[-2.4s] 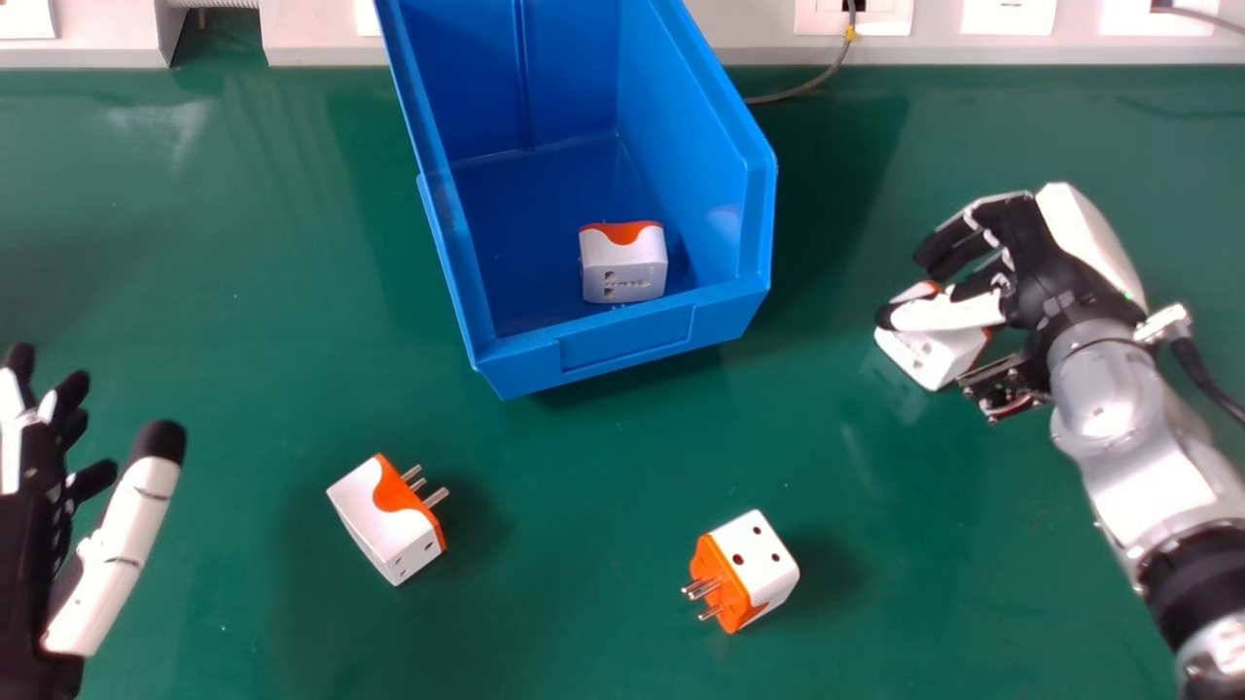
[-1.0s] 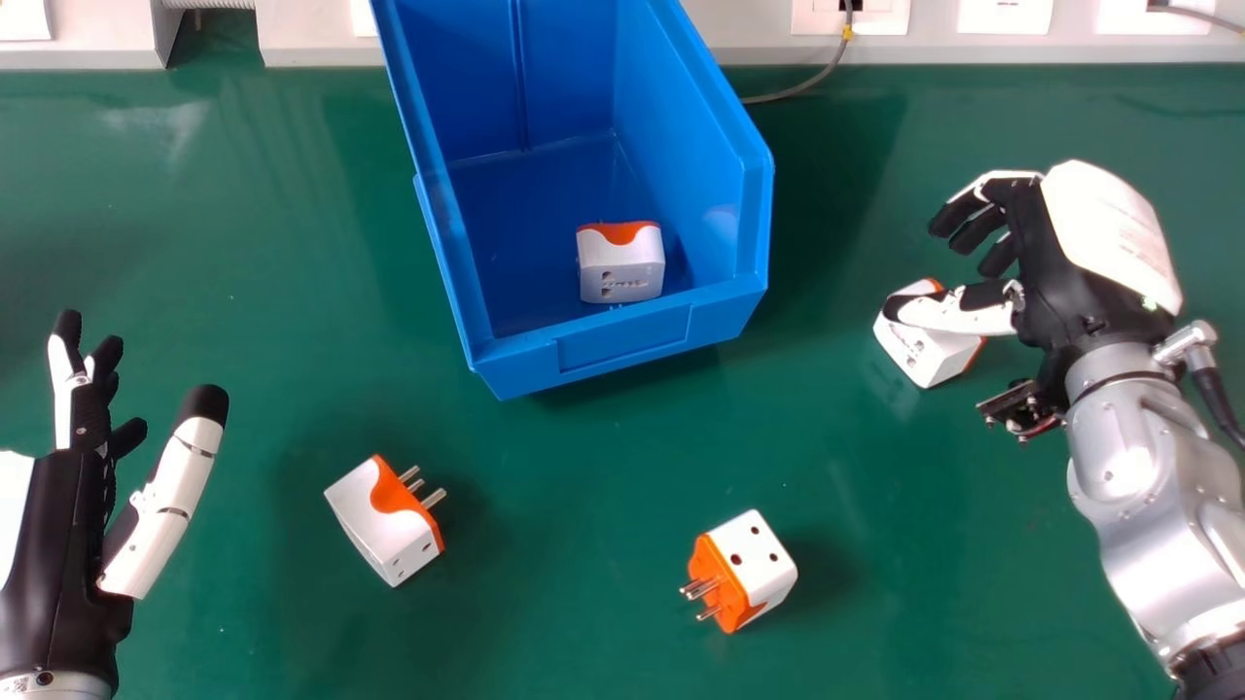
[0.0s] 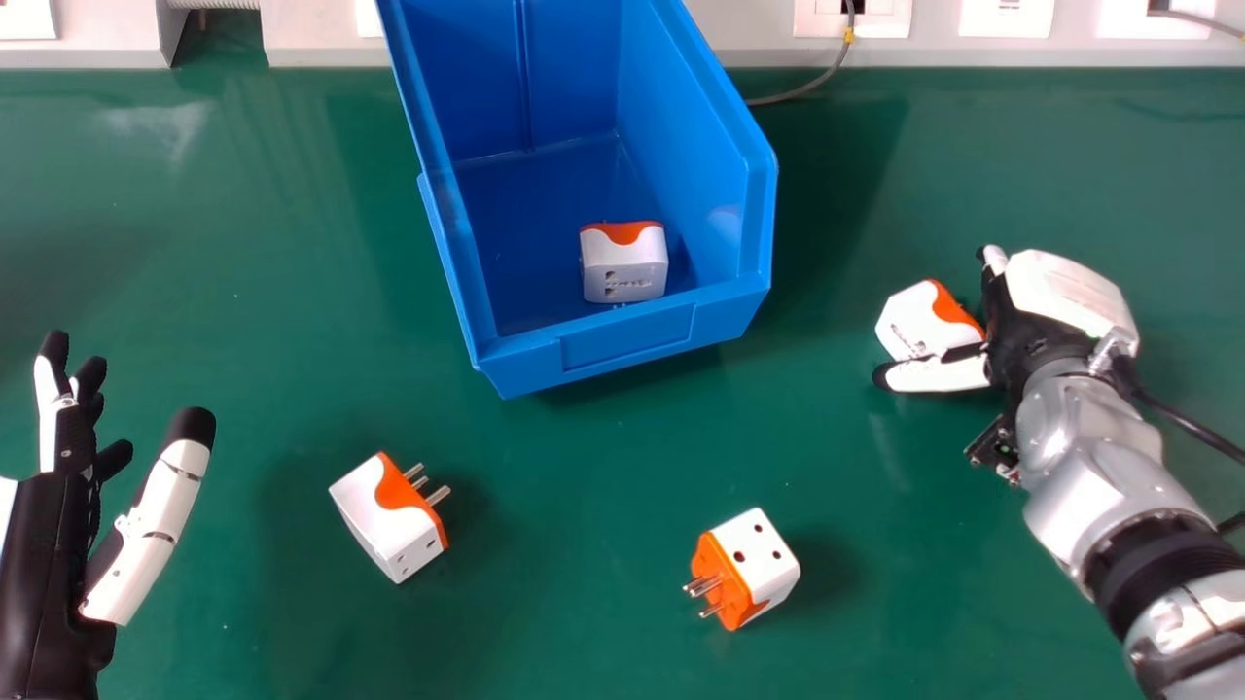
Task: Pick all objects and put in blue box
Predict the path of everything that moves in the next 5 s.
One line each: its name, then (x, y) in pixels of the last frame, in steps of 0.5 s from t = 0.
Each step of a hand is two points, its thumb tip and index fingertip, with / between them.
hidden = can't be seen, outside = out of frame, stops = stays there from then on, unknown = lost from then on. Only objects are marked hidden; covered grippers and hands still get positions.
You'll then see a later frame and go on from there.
white and orange plug adapter: (930, 332) (927, 330) (925, 327) (922, 325) (901, 321) (880, 318) (840, 323) (720, 366) (636, 266) (538, 173) (528, 173)
left robot hand: (194, 418)/(54, 340) (196, 412)/(54, 334) (197, 405)/(54, 327) (198, 399)/(54, 321) (207, 388)/(63, 311) (215, 378)/(71, 301) (222, 368)/(79, 294) (224, 362)/(88, 296) (244, 358)/(112, 285) stops
right robot hand: (881, 375)/(984, 261) (888, 375)/(968, 266) (895, 374)/(952, 272) (903, 373)/(936, 278) (878, 380)/(907, 268) (854, 386)/(879, 257) (812, 401)/(829, 258) (698, 453)/(696, 301) (614, 346)/(623, 200) (521, 254)/(534, 112) (512, 253)/(530, 116)

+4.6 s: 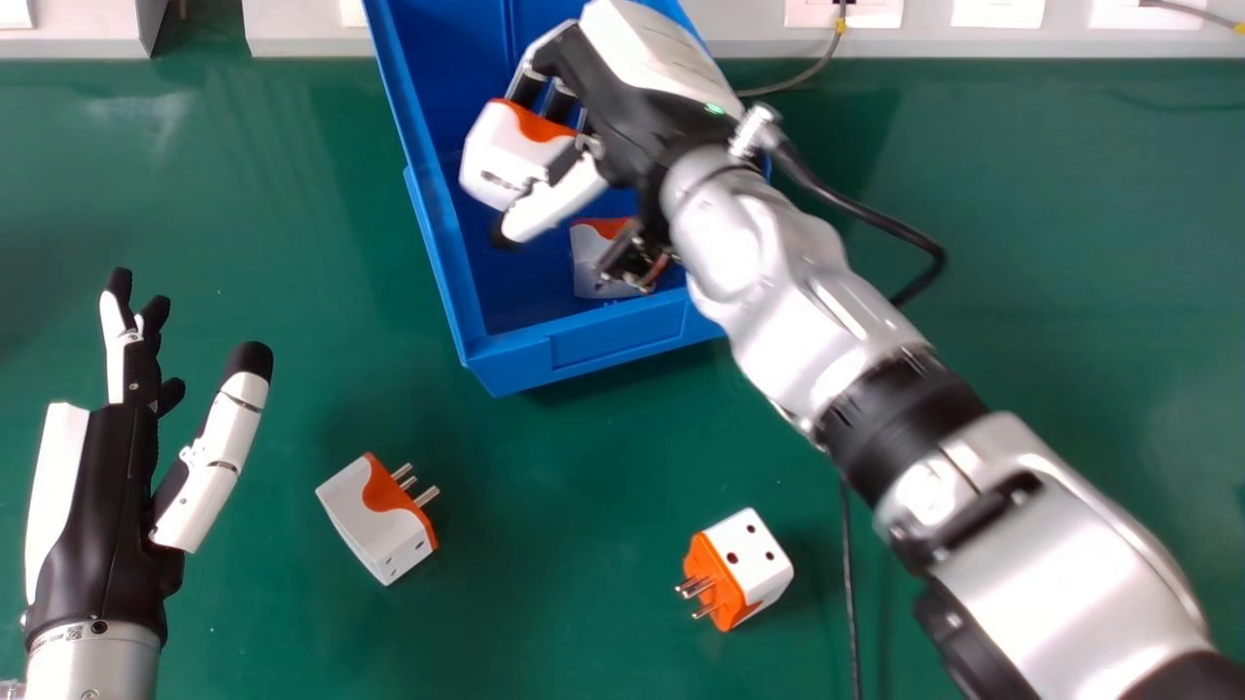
white and orange plug adapter: (517, 156) (530, 178) (543, 200) (522, 218) (501, 236) (492, 243) stops
left robot hand: (253, 354)/(119, 278) (250, 358)/(115, 283) (247, 362)/(111, 288) (251, 360)/(117, 287) (255, 358)/(122, 286) (263, 357)/(130, 287) (269, 360)/(138, 295) (268, 359)/(138, 294) (264, 351)/(135, 284) stops
right robot hand: (502, 237)/(516, 95) (514, 257)/(533, 122) (527, 276)/(551, 148) (498, 253)/(540, 96) (469, 231)/(529, 44) (472, 218)/(545, 9) (586, 346)/(666, 79) (688, 494)/(748, 205) (743, 595)/(767, 325) (754, 650)/(744, 399) (764, 661)/(713, 428)

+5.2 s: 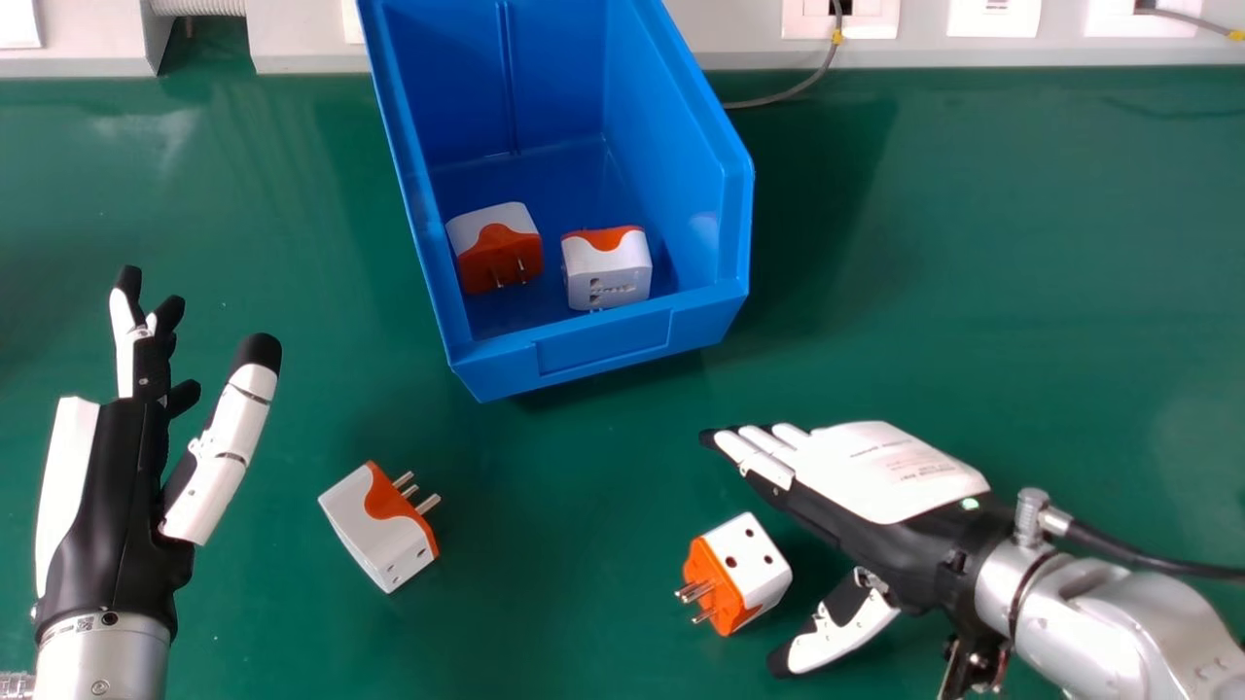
right robot hand: (776, 663)/(706, 436) (778, 665)/(692, 450) (777, 668)/(661, 462) (778, 666)/(649, 473) (784, 635)/(654, 457) (769, 619)/(640, 439) (772, 651)/(624, 479) (782, 659)/(622, 503) (782, 655)/(618, 517) (769, 646)/(606, 527) (765, 637)/(628, 526)

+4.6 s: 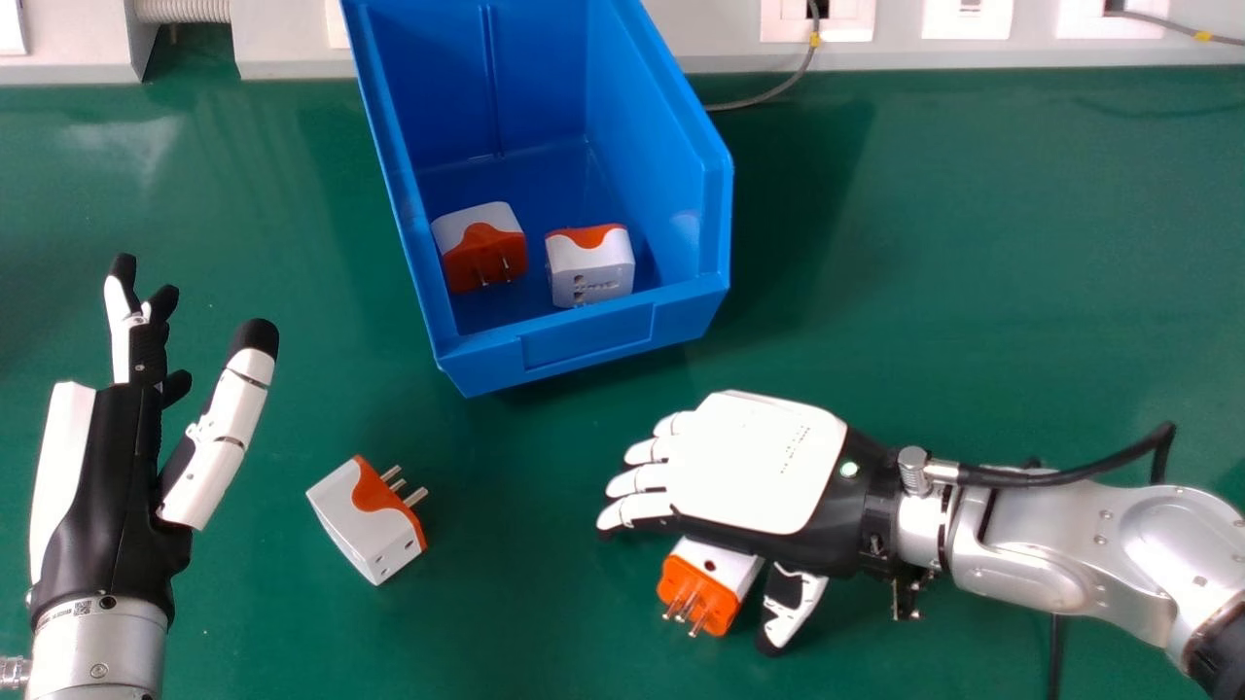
white and orange plug adapter: (710, 576) (716, 570) (723, 564) (727, 545) (722, 469) stops
left robot hand: (259, 331)/(124, 264) (259, 325)/(124, 259) (259, 319)/(124, 253) (259, 316)/(126, 250) (263, 319)/(134, 253) (258, 316)/(134, 253) (253, 313)/(128, 249) stops
right robot hand: (766, 644)/(603, 529) (765, 636)/(634, 525) (764, 628)/(666, 521) (757, 600)/(692, 496) (728, 490)/(696, 393) (695, 445)/(671, 341) (765, 511)/(722, 420) (827, 597)/(683, 447) (837, 583)/(648, 393) (822, 600)/(633, 424) (808, 601)/(624, 453)

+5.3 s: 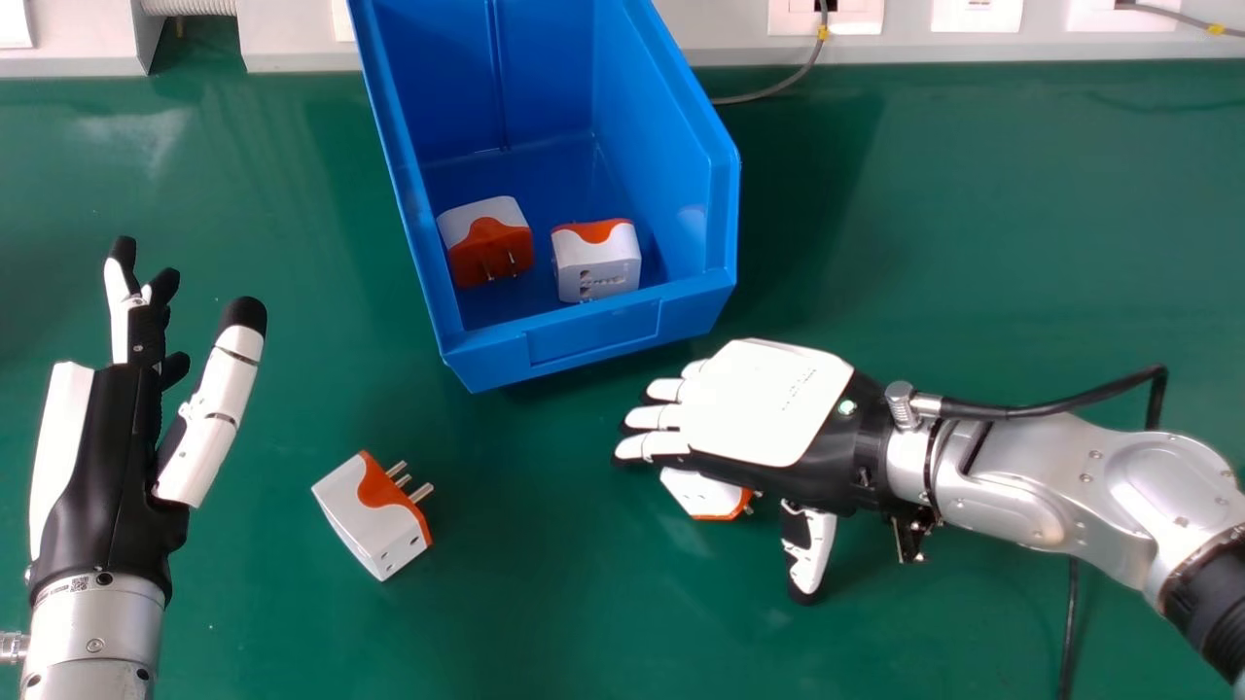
white and orange plug adapter: (716, 465) (717, 462) (716, 461) (713, 458) (709, 457) (708, 462) (687, 468) (673, 471) (673, 471) (685, 480) (691, 484)
right robot hand: (802, 593)/(619, 459) (799, 587)/(624, 484) (798, 578)/(631, 490) (788, 558)/(637, 465) (773, 529)/(638, 431) (768, 517)/(659, 420) (765, 507)/(686, 416) (765, 505)/(700, 416) (766, 506)/(715, 418) (756, 482)/(710, 403) (763, 489)/(668, 375)

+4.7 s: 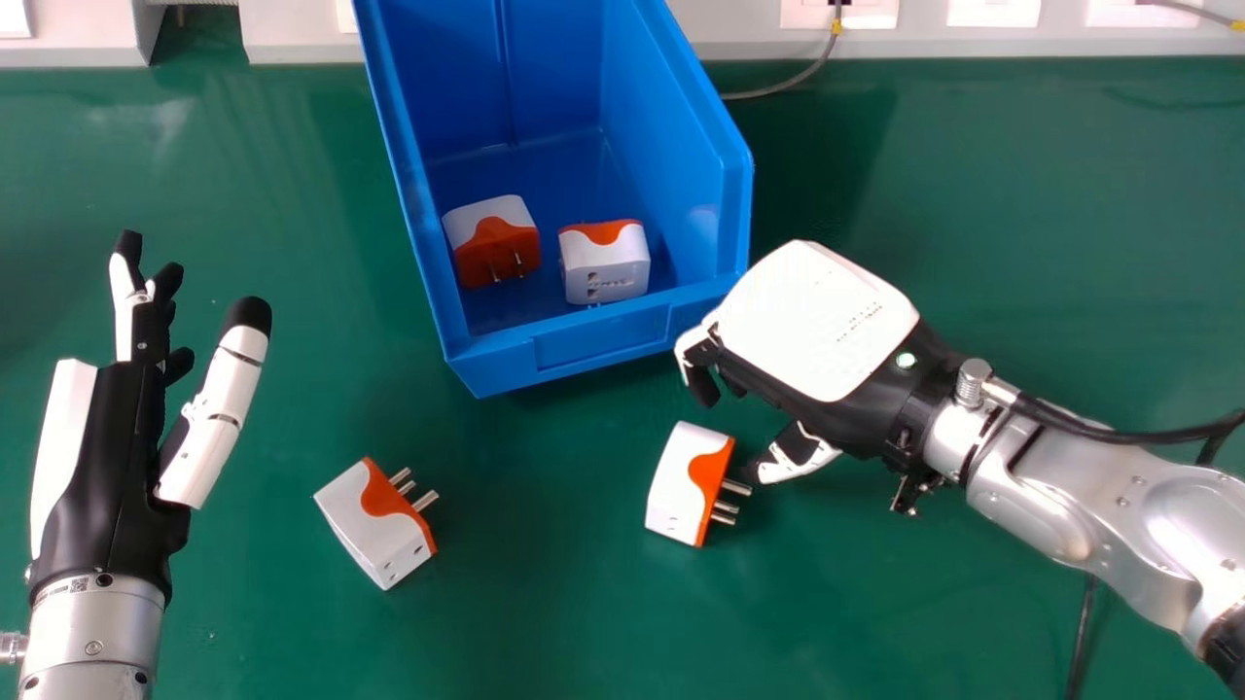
white and orange plug adapter: (691, 484) (691, 484) (691, 484) (678, 483) (691, 478) (712, 473) (713, 470) (687, 469) (649, 432) (565, 248) (498, 101)
right robot hand: (751, 473)/(708, 397) (770, 500)/(642, 360) (790, 544)/(617, 399) (770, 570)/(594, 457) (757, 568)/(617, 461) (746, 558)/(652, 453) (723, 554)/(662, 443) (682, 560)/(635, 432) (629, 525)/(598, 385) (527, 333)/(523, 189) (445, 179)/(463, 33)

